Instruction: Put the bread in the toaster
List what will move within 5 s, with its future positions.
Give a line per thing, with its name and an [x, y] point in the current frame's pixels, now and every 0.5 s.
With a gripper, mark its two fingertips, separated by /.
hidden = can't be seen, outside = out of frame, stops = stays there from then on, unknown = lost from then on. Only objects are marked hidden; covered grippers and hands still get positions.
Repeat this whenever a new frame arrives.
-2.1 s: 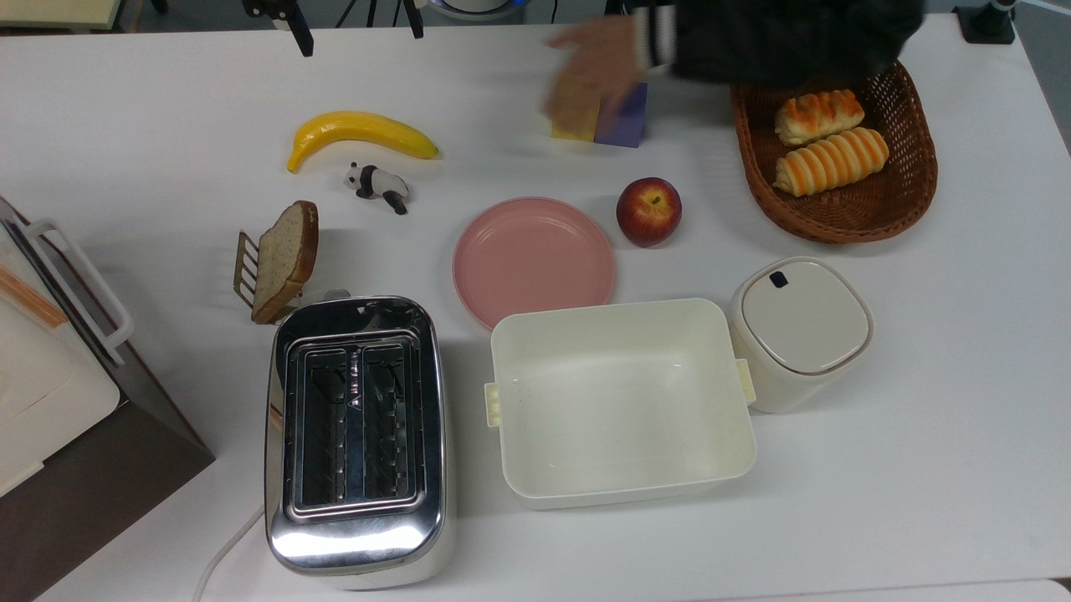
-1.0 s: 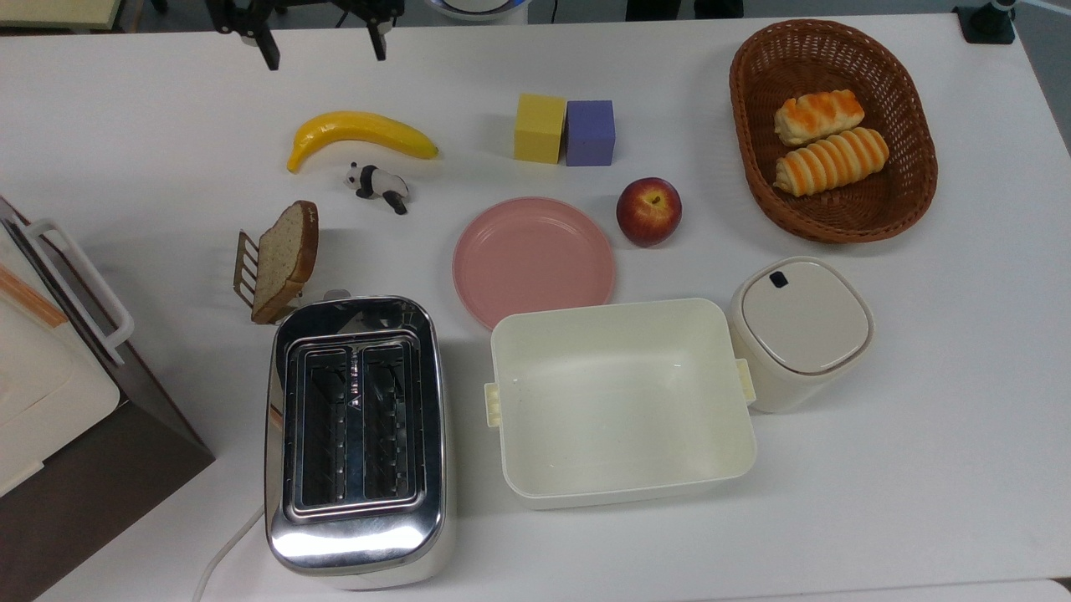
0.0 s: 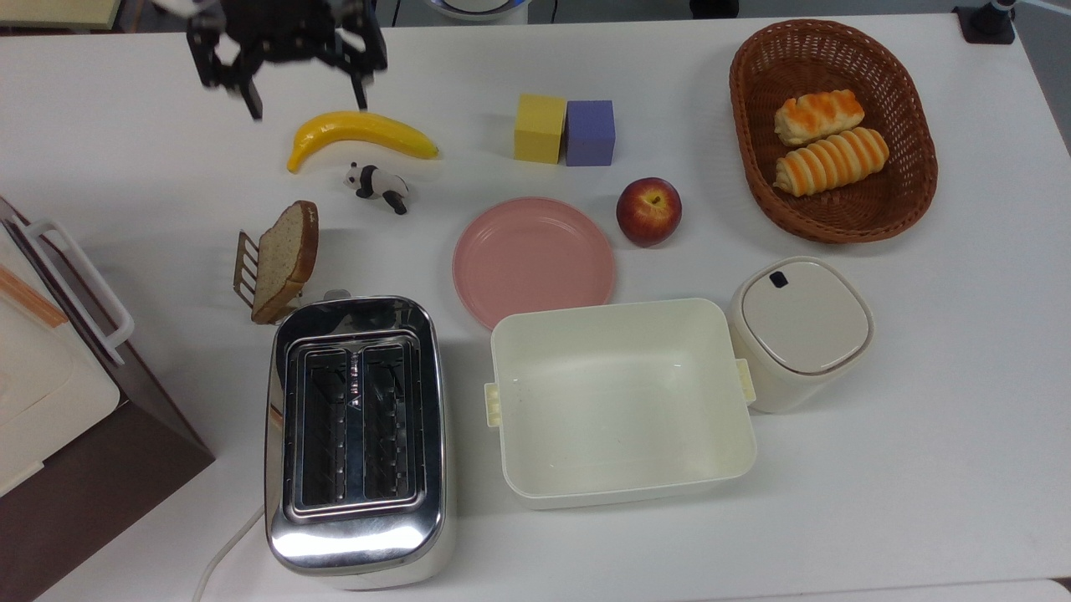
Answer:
slice of bread: [284, 261] [284, 261] [284, 261] [284, 261] [284, 261] [284, 261] [281, 262] [279, 264] [269, 270] [239, 264] [260, 281]
gripper: [265, 115]/[362, 106] [271, 174]/[362, 165] [269, 209]/[354, 201] [273, 228]/[353, 219] [270, 237]/[349, 228] [267, 239]/[344, 230] [286, 244]/[307, 242] [286, 245]/[298, 243] [269, 245]/[282, 244] [240, 230]/[254, 230] [234, 233]/[250, 233]

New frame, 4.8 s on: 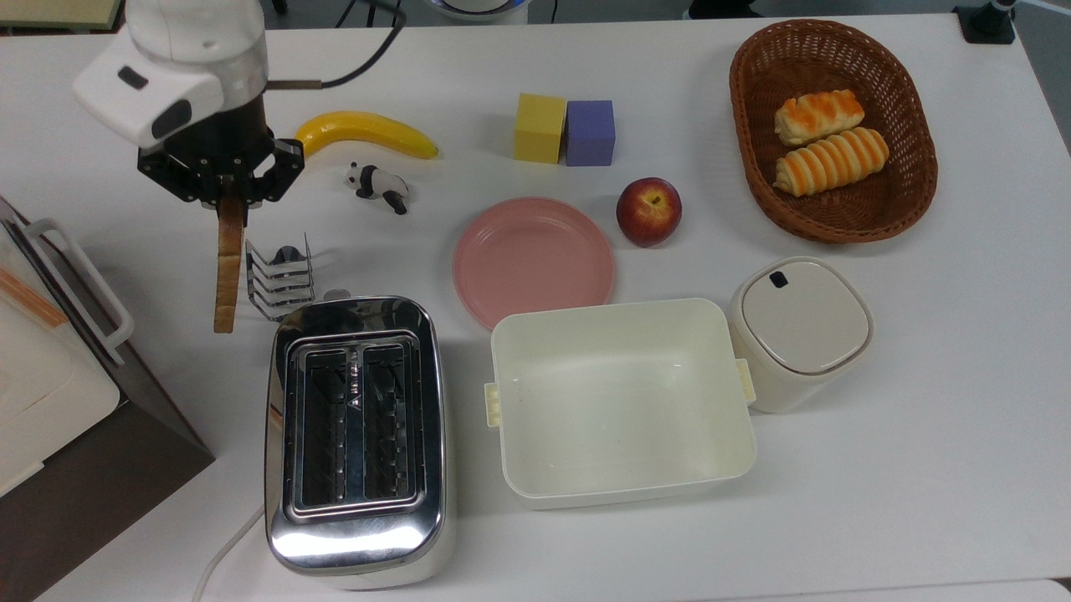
slice of bread: [228, 259] [293, 304] [350, 336] [374, 355] [393, 365] [393, 365] [399, 359] [403, 360] [406, 364] [405, 366] [397, 368]
gripper: [230, 222]/[245, 222] [291, 265]/[308, 264] [346, 291]/[364, 290] [357, 307]/[374, 306] [405, 326]/[421, 324] [405, 326]/[421, 324] [400, 319]/[417, 318] [399, 317]/[415, 315] [401, 322]/[417, 321] [402, 327]/[418, 325] [386, 328]/[409, 325]

